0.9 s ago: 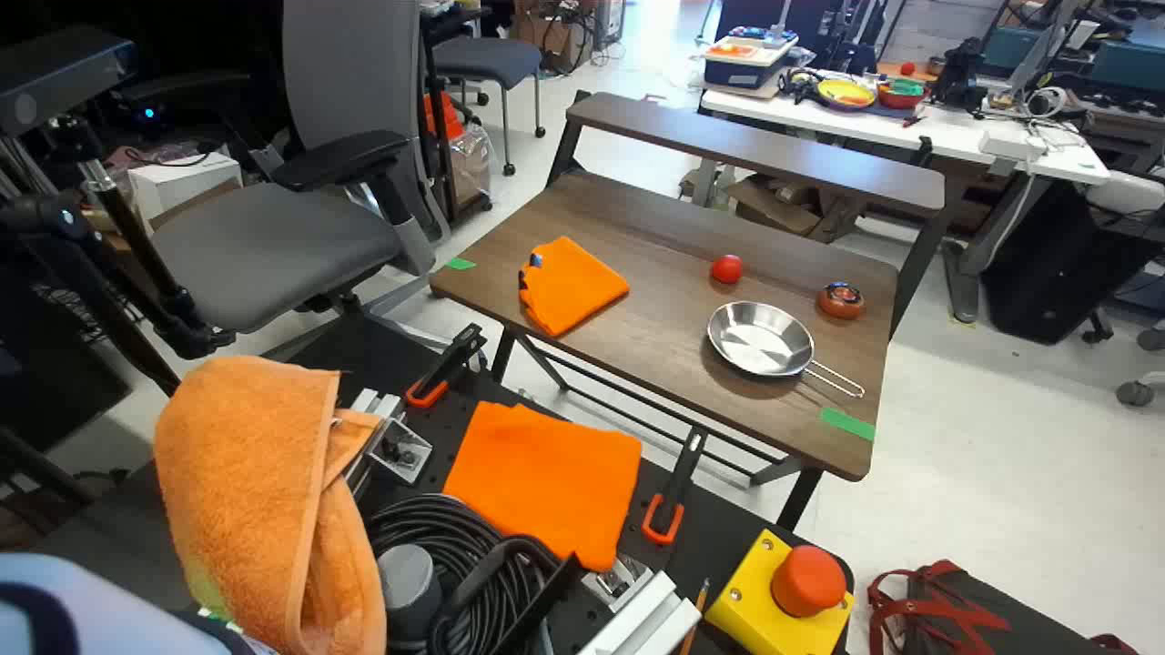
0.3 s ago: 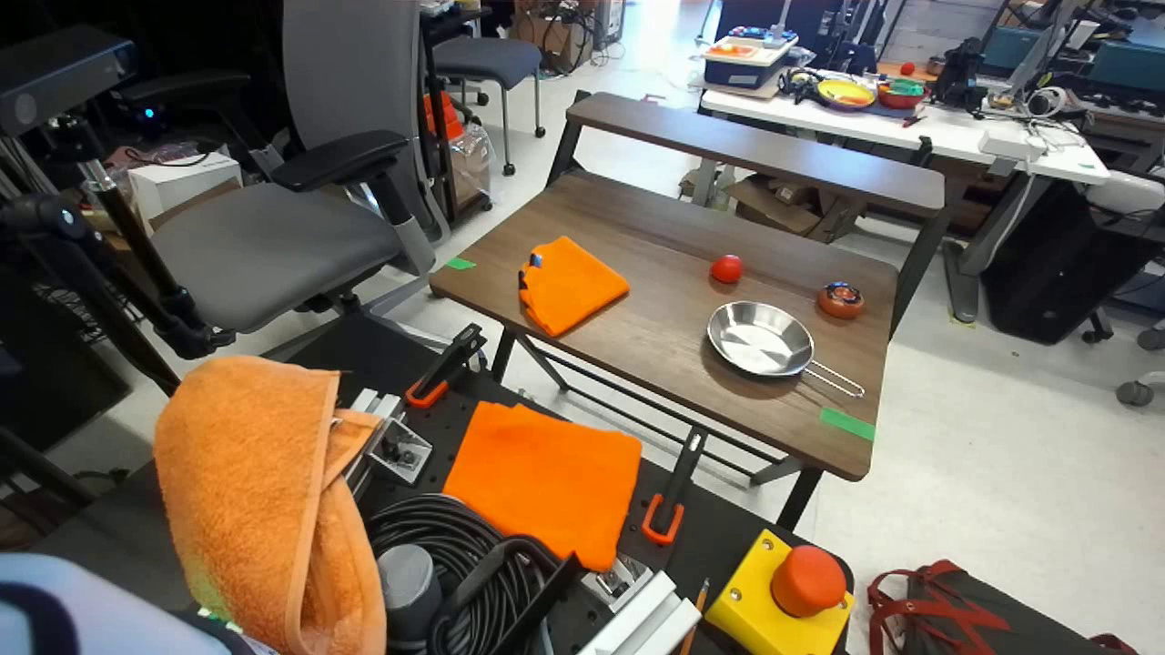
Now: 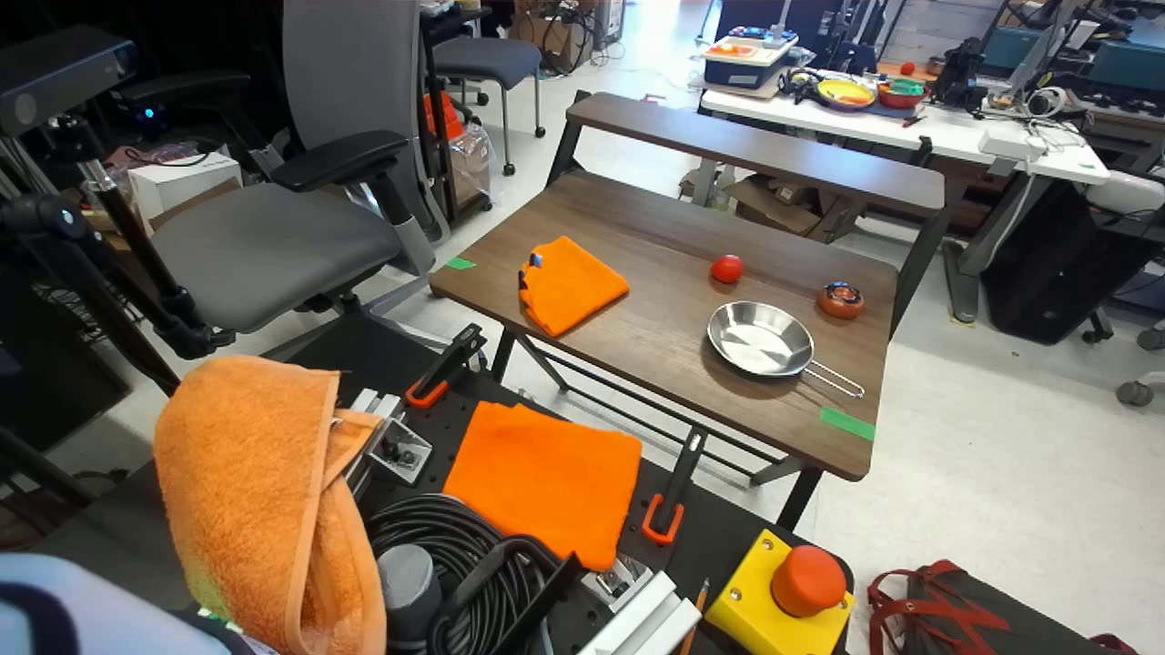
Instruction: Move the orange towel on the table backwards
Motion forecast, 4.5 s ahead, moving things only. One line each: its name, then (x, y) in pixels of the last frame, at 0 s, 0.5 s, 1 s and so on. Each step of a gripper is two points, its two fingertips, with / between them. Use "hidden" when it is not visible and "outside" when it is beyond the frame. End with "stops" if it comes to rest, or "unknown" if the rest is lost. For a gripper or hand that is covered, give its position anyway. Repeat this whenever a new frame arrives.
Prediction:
folded orange towel: (570, 286) (570, 286) (570, 286) (570, 286) (570, 286) (570, 286) (574, 280) (582, 269) (588, 261) (593, 253)
gripper: outside outside (607, 116)/(534, 104) (627, 197)/(576, 189) (581, 222)/(539, 204) (574, 256)/(533, 232) (593, 297)/(553, 275) (608, 280)/(572, 261) (638, 225)/(608, 203) (634, 202)/(601, 180)

